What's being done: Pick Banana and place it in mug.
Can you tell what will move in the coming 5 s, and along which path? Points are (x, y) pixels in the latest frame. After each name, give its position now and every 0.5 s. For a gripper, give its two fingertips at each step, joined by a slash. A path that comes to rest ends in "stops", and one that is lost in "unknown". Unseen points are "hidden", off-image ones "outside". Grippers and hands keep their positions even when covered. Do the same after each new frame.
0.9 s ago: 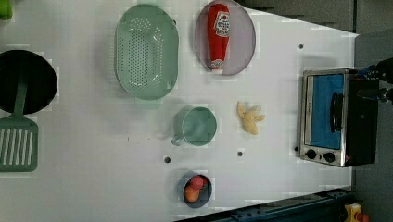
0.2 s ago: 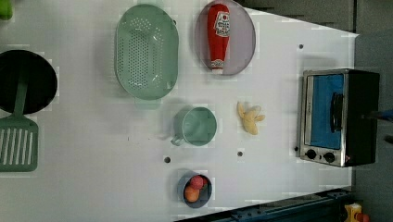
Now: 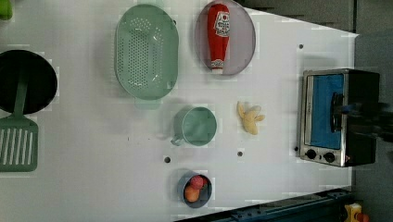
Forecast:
peeled yellow toy banana: (250, 118) (250, 118) (250, 118) (252, 117) (268, 124) (285, 132) (304, 121) (265, 136) (222, 139) (203, 131) (195, 126)
black robot gripper: (335, 109)/(352, 128) (264, 135)/(271, 134) (250, 125)/(258, 127) (250, 116)/(256, 120) (267, 123)/(271, 126) (283, 130)/(287, 132) (302, 119)/(306, 121) (262, 134)/(265, 135) (219, 136)/(222, 138) (204, 132)/(207, 133) (199, 128)/(205, 129)

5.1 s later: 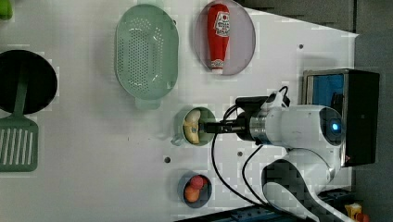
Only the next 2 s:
black robot gripper: (200, 127)/(208, 129) (269, 108)/(277, 111) (347, 100)/(354, 103) (375, 107)/(383, 109) (362, 111)/(367, 114)

